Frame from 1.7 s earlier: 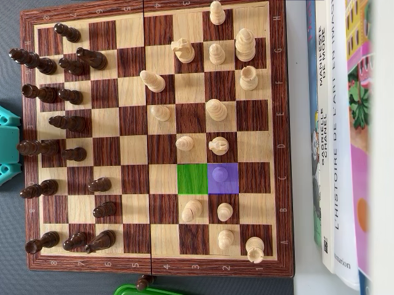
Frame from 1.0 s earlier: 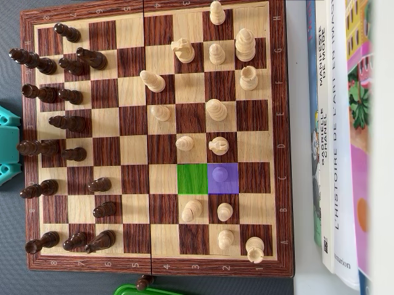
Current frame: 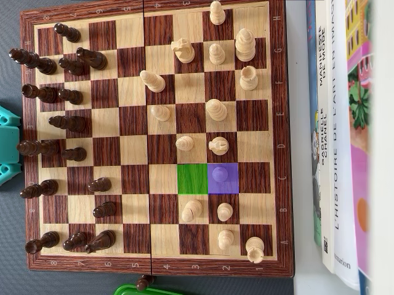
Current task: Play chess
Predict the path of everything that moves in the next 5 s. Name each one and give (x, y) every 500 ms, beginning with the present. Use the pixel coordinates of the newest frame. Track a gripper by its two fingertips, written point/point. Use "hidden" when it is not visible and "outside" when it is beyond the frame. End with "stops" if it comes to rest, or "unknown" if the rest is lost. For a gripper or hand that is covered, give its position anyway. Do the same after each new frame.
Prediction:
gripper: outside outside outside outside outside (96, 190)/(95, 217) (143, 174)/(140, 191) (153, 170)/(150, 184) (186, 169)/(183, 183) (220, 167)/(217, 181) (221, 166)/(218, 179)

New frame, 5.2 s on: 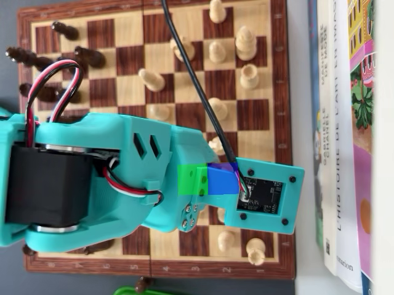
gripper: (220, 166)/(217, 178) (224, 166)/(222, 178) (228, 166)/(225, 178) (228, 166)/(225, 178) (228, 166)/(225, 178) (227, 166)/(227, 169) (226, 171)/(225, 174) (201, 170)/(200, 173) (191, 173)/(190, 176) stops

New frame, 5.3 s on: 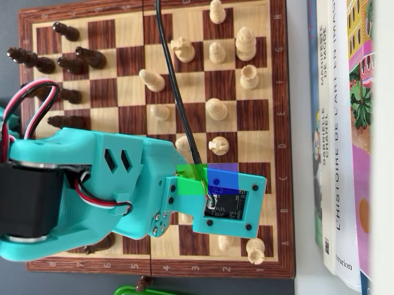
gripper: (191, 174)/(190, 177) (191, 174)/(190, 178) (191, 173)/(189, 183) (191, 173)/(189, 183) (192, 163)/(191, 174) (193, 163)/(191, 174) (196, 167)/(194, 179) (169, 171)/(167, 186) (134, 162)/(132, 178) (129, 121)/(129, 135) (114, 118)/(114, 132)

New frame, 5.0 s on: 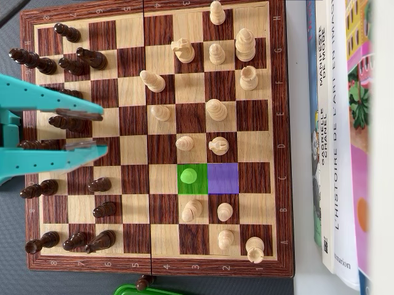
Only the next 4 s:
gripper: (114, 118)/(114, 132) (123, 109)/(124, 121) (127, 96)/(128, 110) (50, 70)/(53, 89) outside outside outside outside outside

